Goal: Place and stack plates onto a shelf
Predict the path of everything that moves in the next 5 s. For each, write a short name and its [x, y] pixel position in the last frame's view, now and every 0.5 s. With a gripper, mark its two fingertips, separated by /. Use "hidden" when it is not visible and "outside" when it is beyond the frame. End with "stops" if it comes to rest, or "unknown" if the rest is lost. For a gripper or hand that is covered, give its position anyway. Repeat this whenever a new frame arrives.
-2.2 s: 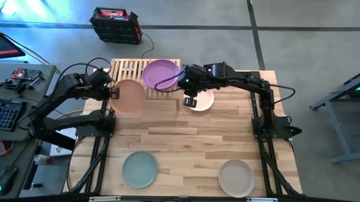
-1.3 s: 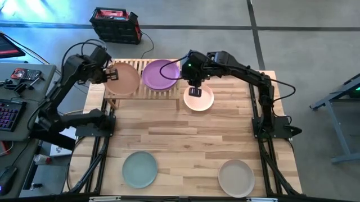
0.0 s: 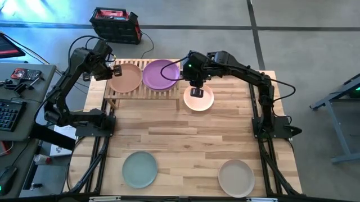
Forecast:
grey plate: [236, 178] [236, 178] [236, 178] [236, 178] [236, 178] [236, 178] [236, 178] [236, 179] [233, 178] [217, 166] [201, 155]
robot's left gripper: [107, 79]/[109, 79] [114, 83]/[115, 83] [124, 93]/[125, 93] [129, 97]/[130, 99] [133, 95]/[133, 96] [133, 96]/[134, 97] [134, 100]/[135, 101] [134, 99]/[135, 100] [135, 99]/[136, 100] [137, 101]/[138, 102] [138, 101]/[139, 102]
robot's right gripper: [191, 83]/[191, 80] [192, 87]/[193, 85] [190, 101]/[191, 99] [196, 128]/[197, 125] [209, 147]/[209, 144] [223, 159]/[222, 156] [227, 163]/[226, 160] [226, 163]/[225, 161] [227, 163]/[226, 163] [222, 159]/[222, 159] [210, 139]/[210, 139]

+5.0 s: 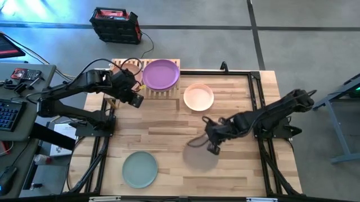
grey plate: [201, 155] [184, 124] [183, 110] [180, 113] [176, 113] [174, 113] [172, 115] [170, 115] [169, 116] stops
robot's left gripper: [138, 101]/[139, 102] [146, 105]/[147, 106] [150, 107]/[151, 108] [154, 107]/[156, 108] [156, 106]/[157, 107] [156, 106]/[157, 107] [155, 106]/[156, 107] [155, 106]/[156, 107] stops
robot's right gripper: [210, 139]/[210, 139] [200, 114]/[200, 114] [201, 105]/[201, 105] [195, 108]/[195, 108] [193, 107]/[193, 107] [190, 107]/[190, 107] [189, 109]/[189, 109] [186, 108]/[186, 108] [186, 110]/[186, 110] [186, 111]/[186, 111] [184, 113]/[184, 113]

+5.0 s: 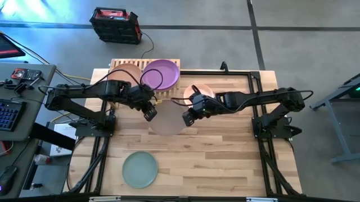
grey plate: [167, 117] [166, 118] [163, 118] [155, 106] [143, 86] [132, 73] [121, 71] [121, 70] [125, 71] [125, 74] [125, 75]
robot's left gripper: [153, 108]/[153, 108] [153, 108]/[154, 108] [149, 107]/[149, 108] [140, 100]/[140, 100] [126, 86]/[126, 86] [115, 77]/[115, 77] [105, 79]/[105, 79] [106, 78]/[106, 78] [109, 78]/[109, 78] [109, 80]/[111, 79] [108, 83]/[111, 82]
robot's right gripper: [184, 113]/[184, 113] [183, 113]/[185, 112] [182, 109]/[186, 106] [183, 103]/[186, 99] [185, 97]/[188, 91] [187, 93]/[188, 87] [189, 92]/[191, 85] stops

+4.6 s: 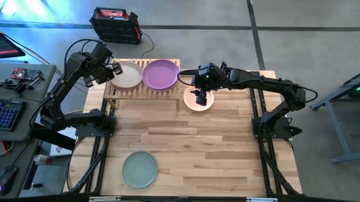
robot's left gripper: [109, 80]/[112, 79] [109, 83]/[112, 82] [114, 86]/[117, 85] [132, 90]/[134, 91] [140, 102]/[141, 103] [145, 108]/[147, 110] [151, 110]/[152, 112] stops
robot's right gripper: [190, 92]/[191, 85] [190, 92]/[191, 85] [191, 92]/[192, 85] [197, 100]/[198, 94] [199, 109]/[199, 103] [201, 113]/[201, 107] [202, 113]/[202, 108] [203, 113]/[203, 108] [201, 109]/[202, 108] [202, 110]/[202, 110] [203, 113]/[203, 113]

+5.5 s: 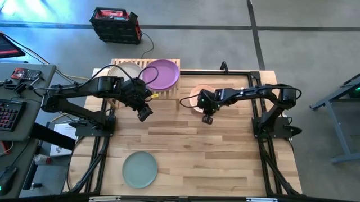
pale peach plate: [204, 99] [204, 99] [204, 99] [204, 99] [204, 99] [204, 98] [206, 102] [208, 108] [204, 108] [197, 112] [190, 117]
robot's right gripper: [203, 113]/[203, 113] [199, 111]/[199, 111] [196, 110]/[197, 107] [199, 113]/[200, 109] [200, 113]/[201, 109] [201, 112]/[201, 112] [199, 114]/[199, 114] [201, 121]/[201, 121] [200, 122]/[200, 122] [201, 127]/[201, 127] [200, 132]/[200, 132]

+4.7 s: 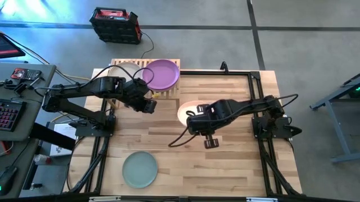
pale peach plate: [194, 116] [188, 118] [181, 121] [175, 124] [176, 124] [176, 123] [175, 127] [170, 126] [157, 114] [144, 98] [134, 85]
robot's left gripper: [151, 111]/[153, 111] [151, 111]/[154, 111] [154, 116]/[157, 116] [159, 120]/[162, 120] [160, 121]/[161, 121] [161, 120]/[161, 120] [160, 121]/[160, 121] [154, 120]/[154, 120] [141, 111]/[141, 111] [126, 98]/[126, 98] [115, 88]/[115, 88]
robot's right gripper: [202, 130]/[202, 130] [197, 134]/[197, 134] [193, 136]/[193, 136] [192, 136]/[192, 136] [193, 136]/[193, 136] [193, 133]/[193, 133] [194, 134]/[192, 131] [199, 134]/[196, 128] [200, 128]/[197, 122] [195, 114]/[194, 107] [194, 97]/[193, 91]

